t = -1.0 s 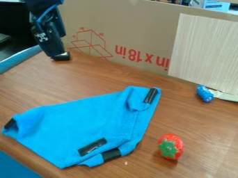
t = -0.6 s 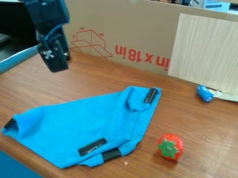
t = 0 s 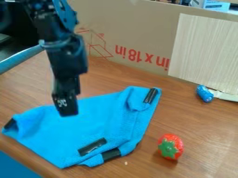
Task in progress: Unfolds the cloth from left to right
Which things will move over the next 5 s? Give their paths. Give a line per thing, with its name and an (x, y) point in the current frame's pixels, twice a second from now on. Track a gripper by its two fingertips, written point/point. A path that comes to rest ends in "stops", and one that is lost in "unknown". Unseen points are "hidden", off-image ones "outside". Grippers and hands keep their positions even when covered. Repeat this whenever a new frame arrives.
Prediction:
blue cloth with black tape: (86, 125) (86, 125) (86, 125) (86, 125) (86, 125) (86, 124) (84, 122) (80, 115) (75, 106) (74, 102) (76, 107)
black robot gripper: (69, 115)/(68, 104) (72, 141)/(70, 130) (79, 155)/(75, 147) (81, 160)/(78, 152) (80, 151)/(78, 145) (77, 124)/(76, 119) (71, 97)/(72, 93) (62, 72)/(64, 69) (61, 49)/(62, 46) (61, 42)/(59, 38) (59, 46)/(56, 41)

